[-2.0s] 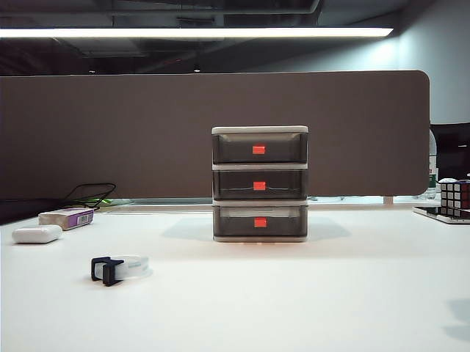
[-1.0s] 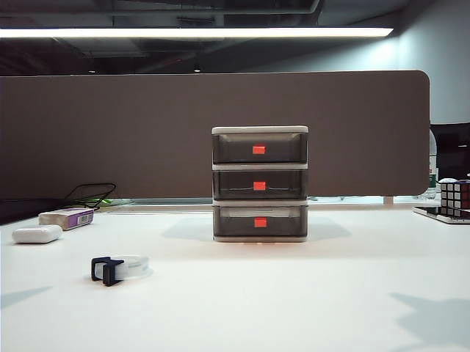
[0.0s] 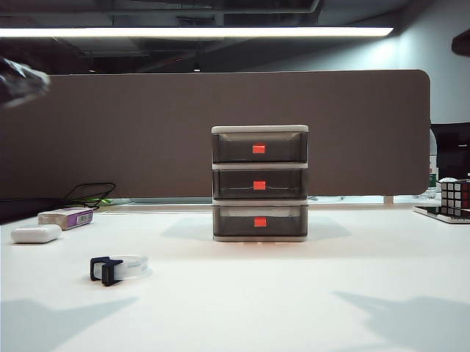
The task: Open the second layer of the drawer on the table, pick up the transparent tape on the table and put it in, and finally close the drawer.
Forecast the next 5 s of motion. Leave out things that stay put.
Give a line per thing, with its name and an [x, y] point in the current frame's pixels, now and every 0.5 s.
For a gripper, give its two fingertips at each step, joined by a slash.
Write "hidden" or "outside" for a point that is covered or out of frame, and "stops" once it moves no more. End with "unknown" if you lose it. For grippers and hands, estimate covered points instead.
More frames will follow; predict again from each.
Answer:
robot's left gripper: [43, 98]/[46, 94] [67, 129]/[71, 127] [154, 136]/[163, 133] [228, 128]/[246, 122] [224, 171]/[265, 164] [223, 194]/[261, 189] [243, 191]/[279, 184] [249, 191]/[286, 184] [241, 197]/[276, 191] [242, 193]/[277, 186] [243, 193]/[277, 186]
robot's right gripper: [457, 39]/[457, 39] [416, 38]/[416, 38] [389, 52]/[389, 52] [362, 78]/[362, 78] [329, 74]/[329, 74] [302, 84]/[302, 84] [286, 74]/[286, 74] [270, 88]/[270, 88] [267, 94]/[267, 94] stops

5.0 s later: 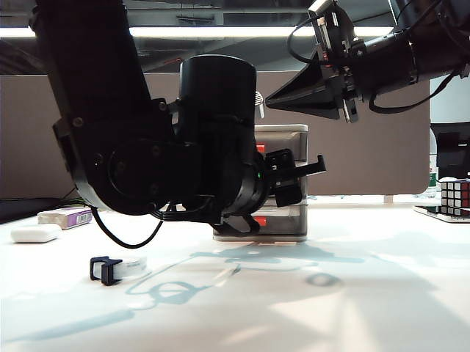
robot's left gripper: [243, 193]/[277, 186] [250, 184]/[285, 178] [246, 184]/[279, 179] [249, 184]/[274, 180] [258, 185]/[262, 184] [254, 187]/[258, 186] [254, 186]/[258, 186] [254, 186]/[258, 186] [264, 187]/[268, 186] [255, 192]/[259, 191] [257, 193]/[262, 193]
robot's right gripper: [267, 96]/[267, 96] [268, 100]/[268, 100] [268, 103]/[268, 103] [268, 103]/[268, 103] [269, 106]/[269, 106] [280, 122]/[280, 122] [280, 135]/[280, 135] [280, 139]/[280, 139] stops

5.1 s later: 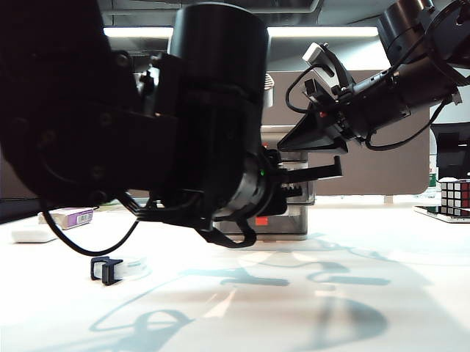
robot's left gripper: [255, 193]/[260, 192] [248, 201]/[281, 198] [173, 147]/[209, 133] [51, 179]/[98, 167] [21, 214]/[84, 220] [61, 239]/[119, 255] [95, 267]/[151, 287] [90, 263]/[145, 276] [99, 264]/[153, 276] [106, 265]/[149, 275] [107, 265]/[150, 276]
robot's right gripper: [279, 142]/[279, 142] [279, 142]/[279, 142] [279, 144]/[279, 144] [276, 145]/[276, 145] [270, 146]/[270, 146] [270, 147]/[270, 147] [270, 151]/[270, 151] stops

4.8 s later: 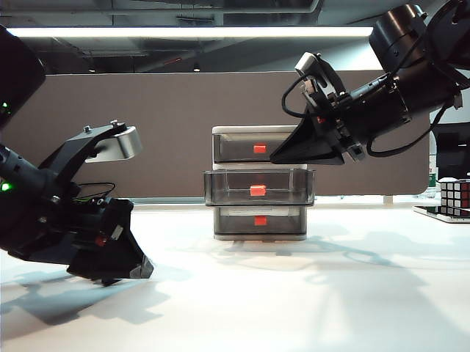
transparent tape with black dispenser: [120, 269] [120, 269] [121, 269] [125, 229] [163, 190] [207, 155] [233, 152] [239, 156] [237, 159] [239, 174] [243, 194]
robot's left gripper: [107, 265]/[150, 276] [110, 266]/[147, 275] [116, 266]/[141, 272] [120, 233]/[145, 236] [162, 142]/[185, 140] [211, 132]/[232, 132] [234, 160]/[257, 159] [232, 159]/[264, 157] [233, 164]/[266, 160] [230, 165]/[273, 159] [230, 137]/[251, 132]
robot's right gripper: [271, 153]/[271, 153] [271, 154]/[271, 154] [271, 154]/[271, 154] [271, 154]/[271, 154] [271, 154]/[271, 154] [271, 154]/[271, 154] [271, 154]/[271, 154] [271, 156]/[271, 156] [271, 156]/[271, 156] [269, 154]/[269, 154] [263, 124]/[263, 124]

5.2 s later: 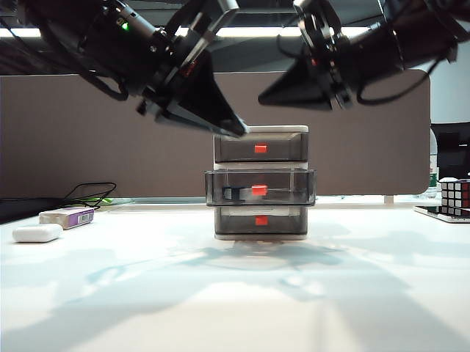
robot's left gripper: [240, 135]/[243, 134] [258, 197]/[261, 196] [248, 181]/[250, 181] [246, 174]/[248, 174] [240, 178]/[243, 179] [245, 186]/[247, 186] [139, 93]/[142, 92] [12, 82]/[15, 80] [12, 126]/[16, 125] outside outside
robot's right gripper: [261, 95]/[261, 95] [252, 96]/[252, 96] [252, 119]/[252, 119] [252, 120]/[252, 120] [252, 121]/[252, 121] [251, 121]/[251, 121] [305, 57]/[305, 57] [425, 95]/[425, 95] [469, 147]/[469, 147] outside outside

